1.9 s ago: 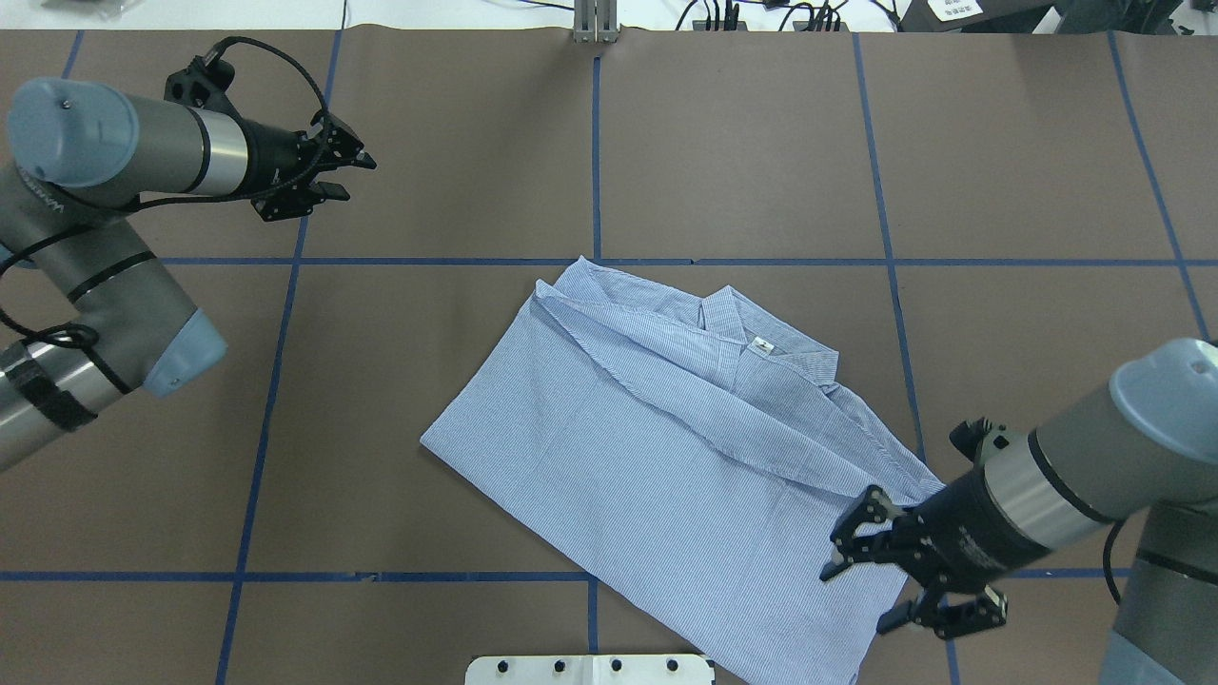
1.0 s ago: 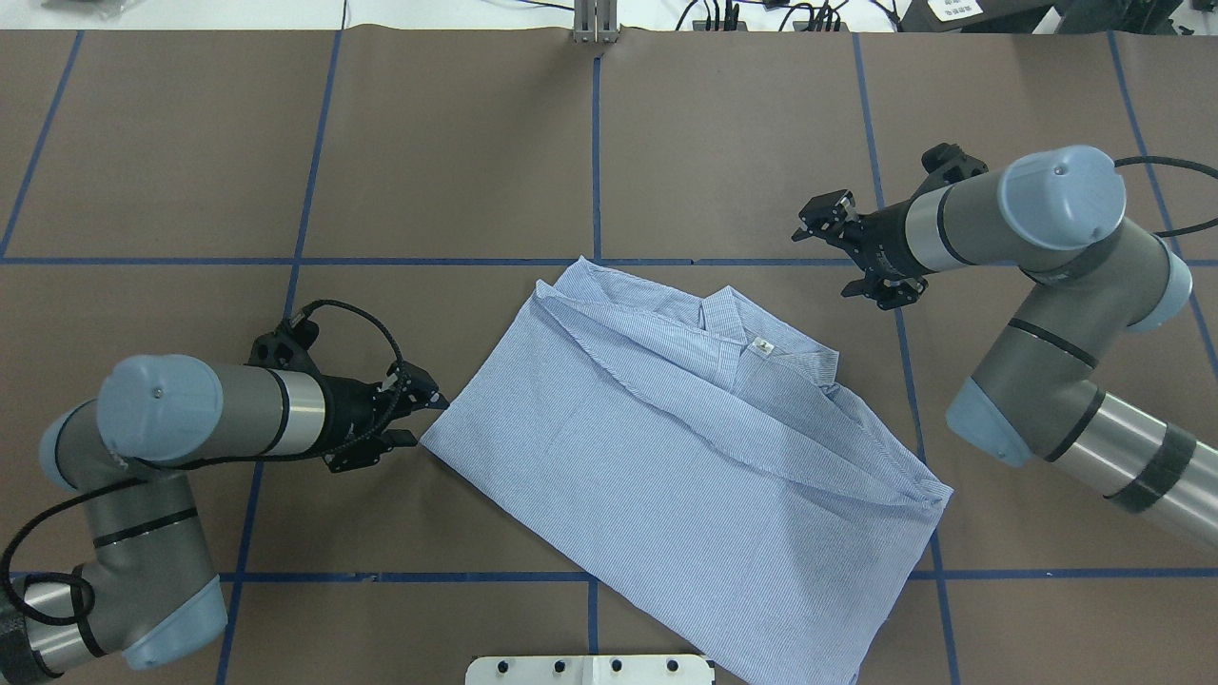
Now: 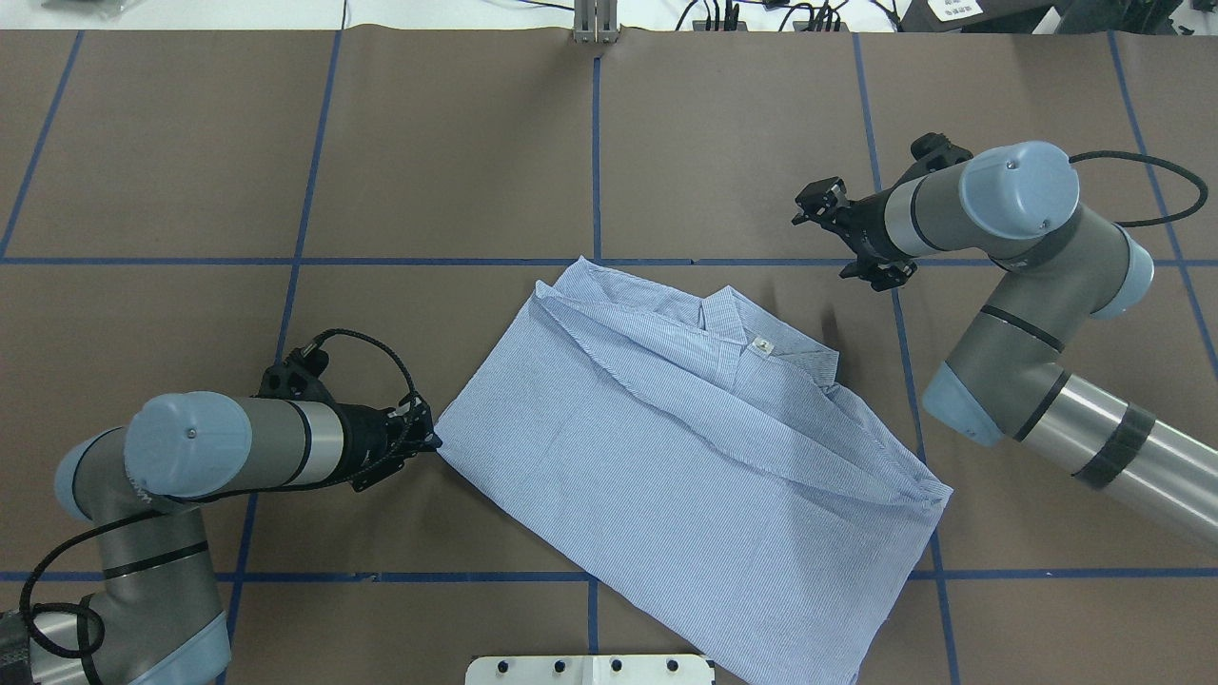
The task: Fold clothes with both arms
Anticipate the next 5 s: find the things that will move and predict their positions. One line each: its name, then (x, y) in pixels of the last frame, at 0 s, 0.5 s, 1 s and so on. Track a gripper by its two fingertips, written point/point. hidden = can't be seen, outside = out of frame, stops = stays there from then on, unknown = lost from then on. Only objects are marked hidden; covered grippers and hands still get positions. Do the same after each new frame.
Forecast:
light blue striped shirt: (695, 462) (667, 423) (639, 384) (614, 348) stops
robot's left gripper: (433, 442)/(435, 440) (408, 406)/(409, 406) (444, 235)/(445, 234) (474, 145)/(475, 145) (446, 160)/(481, 138) (368, 184)/(424, 160) (332, 190)/(389, 171) (321, 193)/(379, 173) (320, 192)/(378, 172) (320, 189)/(379, 169) (315, 181)/(374, 160)
robot's right gripper: (798, 221)/(842, 269) (795, 220)/(838, 269) (794, 220)/(837, 269) (781, 218)/(824, 268) (719, 216)/(765, 265) (638, 256)/(698, 291) (619, 379)/(693, 375) (641, 449)/(708, 422) (674, 453)/(736, 419) (745, 419)/(807, 382) (759, 390)/(825, 355)

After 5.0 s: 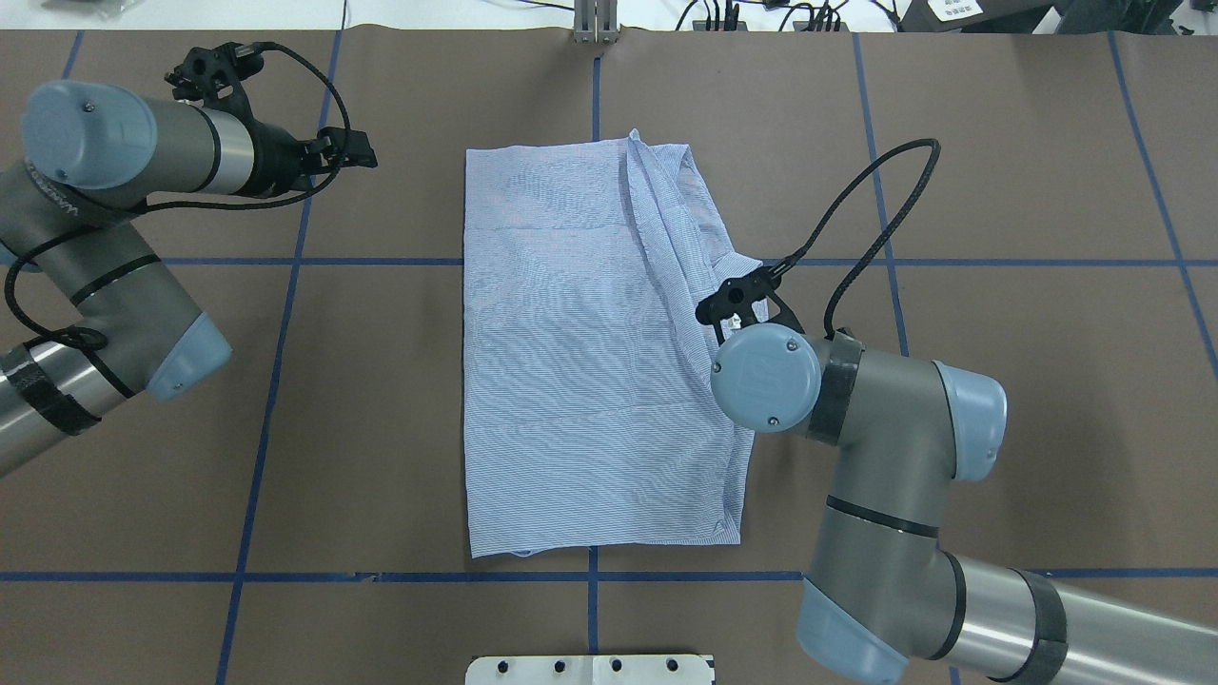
robot's left gripper: (315, 181)/(374, 160) (310, 178)/(370, 157) (309, 175)/(369, 153) (309, 172)/(370, 149) (307, 172)/(369, 150) (284, 190)/(346, 166) (282, 190)/(345, 166) (283, 188)/(346, 164) (287, 186)/(350, 162) (284, 194)/(347, 170) (279, 205)/(341, 182)
robot's right gripper: (758, 389)/(824, 353) (679, 344)/(744, 313) (696, 342)/(757, 314) (774, 323)/(835, 288) (775, 310)/(839, 274) (708, 285)/(770, 254) (706, 252)/(767, 227) (732, 238)/(793, 215) (705, 264)/(774, 265) (687, 354)/(752, 387) (692, 405)/(745, 459)

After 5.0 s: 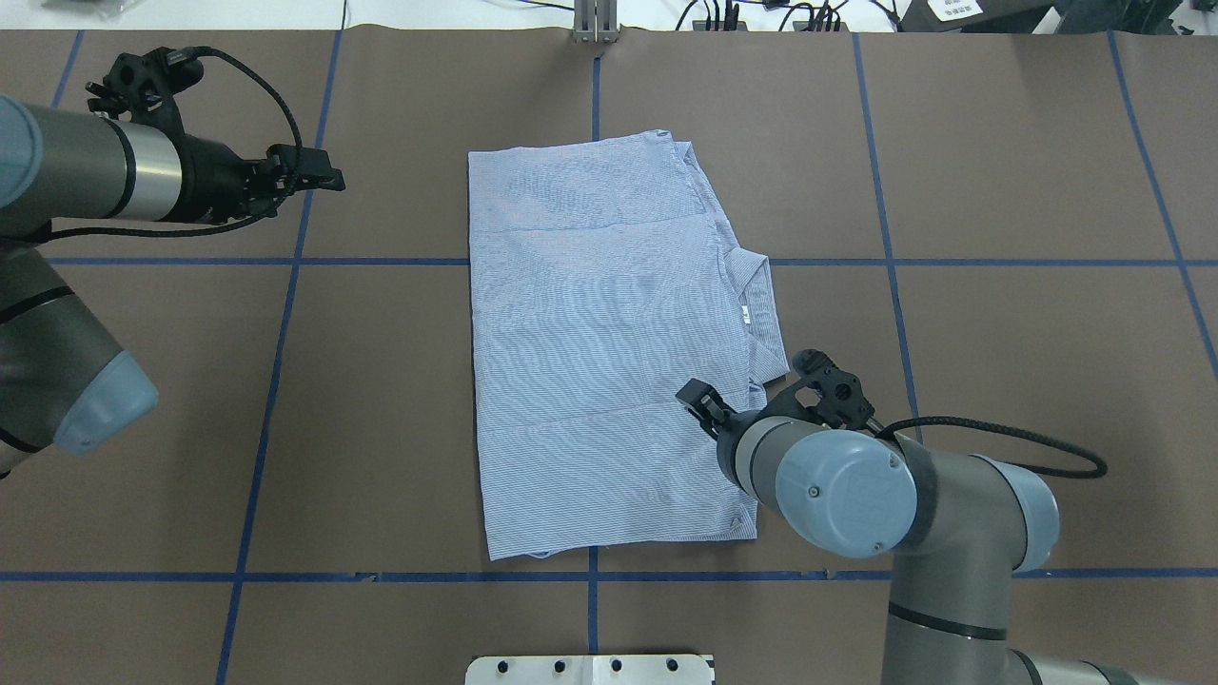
robot's left gripper: (279, 205)/(341, 182) (275, 211)/(338, 188) (276, 211)/(338, 188) (277, 210)/(339, 186) (278, 210)/(339, 185) (277, 210)/(339, 185) (278, 210)/(340, 185) (325, 265)/(383, 231) (409, 424)/(464, 378) (450, 542)/(505, 496) (462, 587)/(512, 548)
robot's right gripper: (693, 406)/(745, 460) (699, 428)/(742, 488) (712, 455)/(748, 517) (719, 469)/(752, 528) (715, 480)/(745, 533) (718, 491)/(737, 527) (724, 506)/(725, 508) (717, 525)/(717, 527) (720, 535)/(721, 536) stops

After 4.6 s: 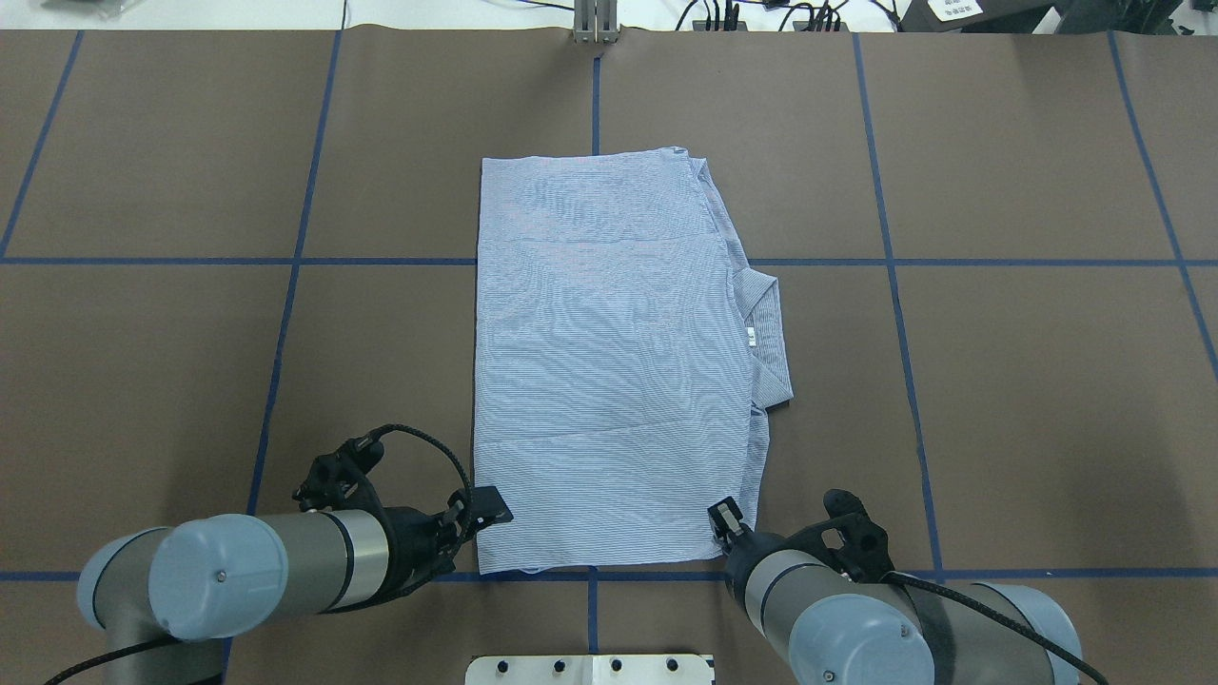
light blue striped shirt: (619, 362) (619, 362) (619, 362) (619, 362) (619, 362) (619, 362) (619, 362) (619, 362) (620, 367) (620, 368) (621, 333)
robot's left gripper: (453, 554)/(507, 510) (463, 589)/(512, 551) (470, 592)/(513, 559) (473, 588)/(515, 556) (479, 574)/(510, 550) (475, 575)/(504, 552) (476, 578)/(503, 558) (490, 567)/(491, 566) (486, 560)/(486, 560) (486, 542)/(486, 541) (507, 366)/(507, 366)
robot's right gripper: (723, 536)/(723, 537) (722, 536)/(723, 537) (722, 536)/(723, 538) (722, 536)/(723, 537) (722, 536)/(723, 537) (723, 536)/(723, 537) (723, 536)/(724, 538) (724, 536)/(725, 538) (723, 535)/(724, 536) (738, 507)/(739, 509) (724, 344)/(724, 346)

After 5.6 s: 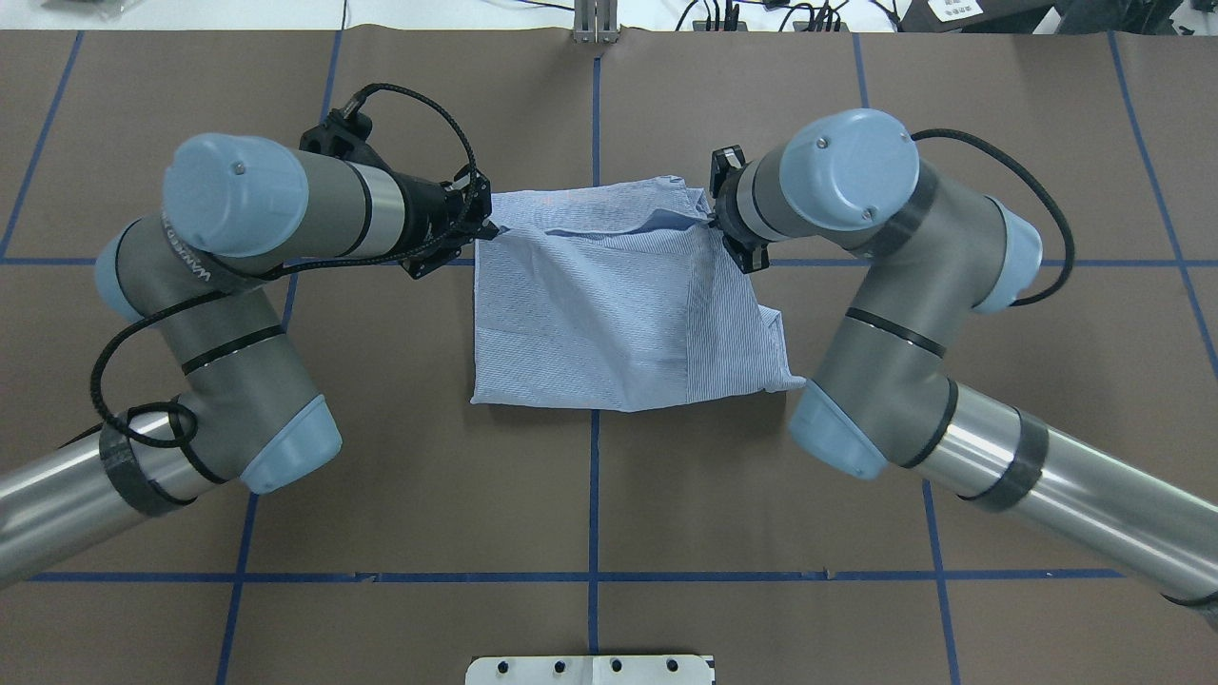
robot's left gripper: (492, 232)/(492, 231) (486, 201)/(487, 201) (490, 199)/(491, 198) (444, 180)/(481, 152) (376, 173)/(426, 150) (237, 163)/(292, 163) (11, 117)/(78, 140) outside outside outside outside
robot's right gripper: (716, 220)/(716, 222) (689, 183)/(689, 185) (672, 174)/(675, 183) (688, 119)/(706, 167) (767, 85)/(806, 139) (976, 111)/(1038, 133) (1197, 118)/outside outside outside outside outside

